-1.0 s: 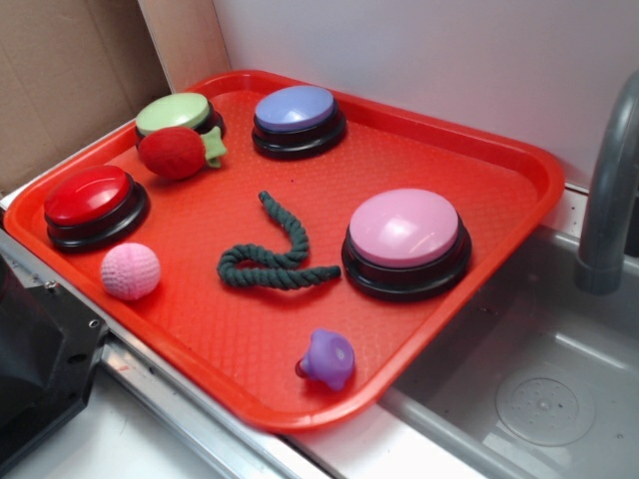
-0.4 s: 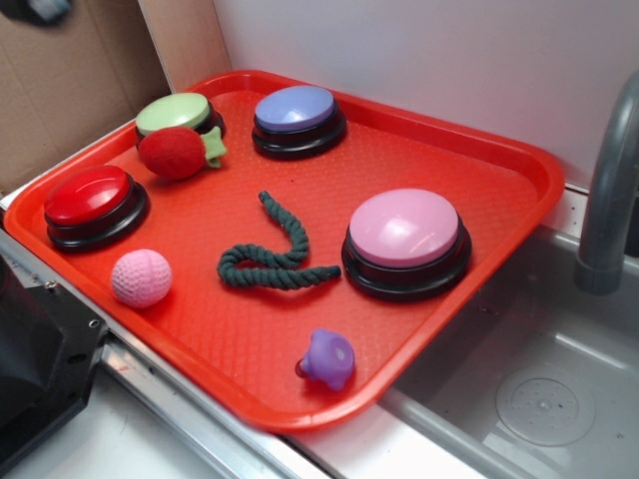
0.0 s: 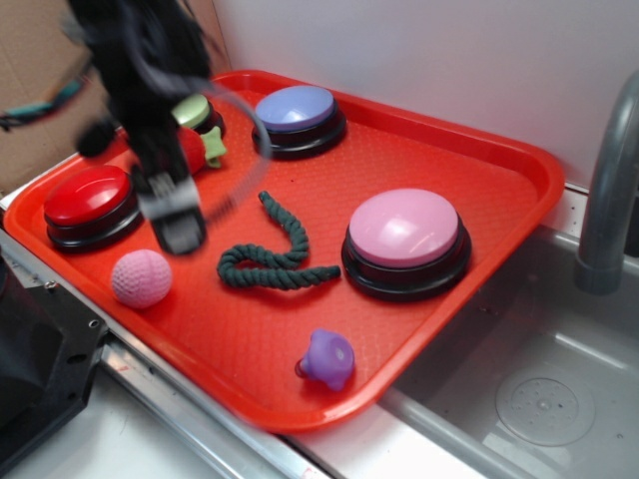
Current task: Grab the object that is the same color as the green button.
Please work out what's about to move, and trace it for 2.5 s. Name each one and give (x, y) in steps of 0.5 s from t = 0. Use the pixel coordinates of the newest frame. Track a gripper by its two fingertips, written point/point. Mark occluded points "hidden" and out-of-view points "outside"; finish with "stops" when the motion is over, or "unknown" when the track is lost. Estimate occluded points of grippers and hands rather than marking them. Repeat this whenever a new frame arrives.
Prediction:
dark green rope: (274, 253) (292, 253) (313, 251) (275, 226) (208, 187) (140, 148)
robot's right gripper: (197, 207)/(210, 267) (281, 266)/(288, 329) (317, 268)/(322, 310) (288, 250)/(292, 273) (214, 175)/(221, 195) (117, 84)/(132, 88)

